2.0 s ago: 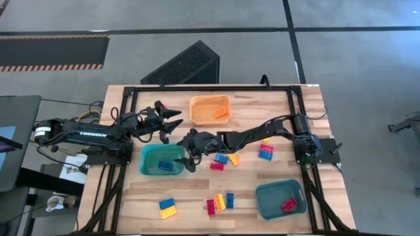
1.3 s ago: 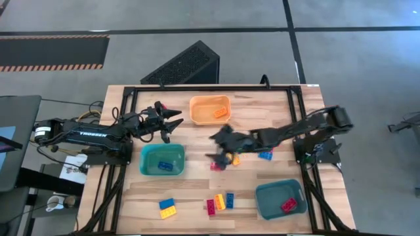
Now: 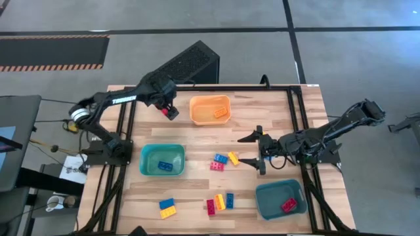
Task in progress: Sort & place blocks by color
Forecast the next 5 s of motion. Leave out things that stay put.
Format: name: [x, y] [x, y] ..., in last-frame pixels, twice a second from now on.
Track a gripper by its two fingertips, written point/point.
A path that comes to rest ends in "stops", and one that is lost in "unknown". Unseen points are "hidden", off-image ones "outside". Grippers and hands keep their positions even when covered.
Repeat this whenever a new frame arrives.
red block: [164, 109] [162, 108] [161, 108] [161, 108] [174, 109] [203, 124] [226, 155] [248, 178] [260, 191] [265, 193] [265, 192]
robot's left gripper: [163, 103]/[171, 112] [159, 102]/[167, 111] [160, 102]/[168, 111] [161, 107]/[168, 116] [171, 102]/[176, 109] [207, 123]/[207, 136] [233, 152]/[230, 165] [254, 175]/[250, 189] [265, 188]/[260, 201] [269, 189]/[265, 203] [269, 182]/[267, 197]
robot's right gripper: [238, 160]/[238, 141] [238, 159]/[237, 141] [238, 160]/[238, 141] [238, 160]/[238, 141] [238, 160]/[238, 141] [238, 158]/[238, 139] [250, 158]/[248, 139] [256, 150]/[258, 131] stops

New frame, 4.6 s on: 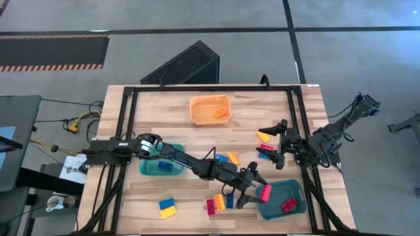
red block: [265, 193] [265, 191] [265, 190] [274, 192] [286, 195] stops
robot's left gripper: [269, 187]/[265, 202] [269, 186]/[265, 201] [269, 185]/[265, 200] [269, 183]/[265, 201] [268, 179]/[263, 197] [268, 174]/[262, 191] [256, 163]/[253, 183] [234, 151]/[237, 170] [230, 147]/[234, 164] [227, 144]/[232, 161] [229, 143]/[233, 161]

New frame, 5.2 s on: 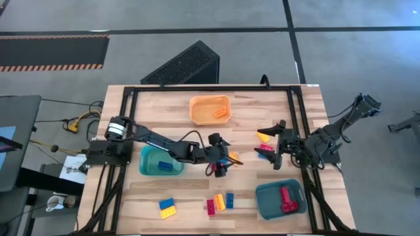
robot's left gripper: [231, 145]/[234, 163] [234, 148]/[234, 165] [234, 152]/[233, 166] [234, 152]/[234, 164] [235, 156]/[235, 161] [238, 156]/[238, 160] [233, 147]/[234, 161] [233, 147]/[234, 163] [234, 150]/[235, 165] [237, 147]/[238, 158] [234, 143]/[236, 153]

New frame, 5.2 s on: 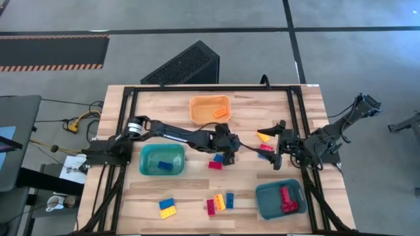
robot's left gripper: [232, 136]/[234, 148] [225, 130]/[229, 142] [214, 106]/[220, 115] [208, 100]/[216, 108] [207, 99]/[215, 108] [206, 99]/[216, 110] [217, 106]/[225, 122] [216, 117]/[221, 137] [211, 133]/[212, 151] [212, 139]/[212, 157] [220, 141]/[221, 158]

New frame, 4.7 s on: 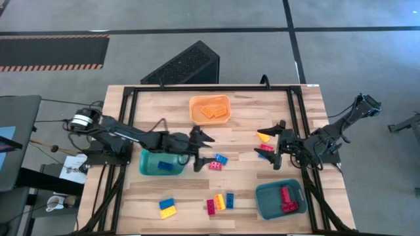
blue block: [220, 159] [220, 159] [221, 162] [222, 163] [222, 159] hidden hidden [213, 149] [196, 151] [179, 154] [173, 156]
robot's left gripper: [215, 142]/[217, 159] [221, 139]/[222, 156] [219, 143]/[219, 160] [219, 146]/[219, 162] [224, 147]/[222, 164] [225, 151]/[224, 167] [223, 155]/[223, 162] [217, 146]/[218, 151] [192, 147]/[193, 152] [178, 152]/[179, 157] [170, 149]/[173, 158]

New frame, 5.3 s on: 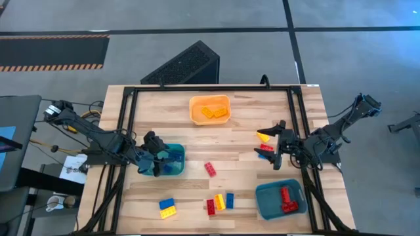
robot's left gripper: [170, 149]/[173, 159] [177, 149]/[179, 160] [187, 147]/[189, 159] [202, 154]/[203, 165] [209, 160]/[210, 170] [210, 159]/[212, 170] [210, 158]/[212, 163] [209, 157]/[212, 167] [208, 157]/[213, 172] [211, 162]/[216, 177] [209, 162]/[214, 177]

